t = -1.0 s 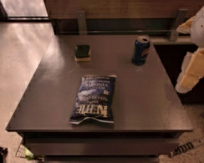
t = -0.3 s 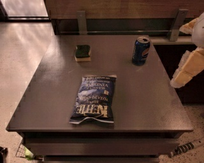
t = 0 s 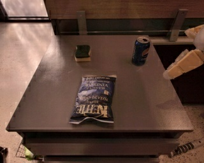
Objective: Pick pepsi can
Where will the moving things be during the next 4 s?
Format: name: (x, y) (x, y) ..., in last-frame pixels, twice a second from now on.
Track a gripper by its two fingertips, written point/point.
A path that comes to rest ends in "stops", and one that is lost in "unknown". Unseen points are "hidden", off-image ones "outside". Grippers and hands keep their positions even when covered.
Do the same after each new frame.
blue Pepsi can: (141, 51) (141, 51) (141, 51) (141, 51) (141, 51) (140, 51) (139, 51) (138, 50) (137, 49)
robot gripper: (165, 75)/(186, 32) (157, 69)/(185, 36) (148, 62)/(179, 39) (140, 58)/(167, 38) (132, 53)/(154, 38) (128, 50)/(145, 38) (130, 47)/(142, 39) (130, 46)/(140, 39) (128, 45)/(139, 37)

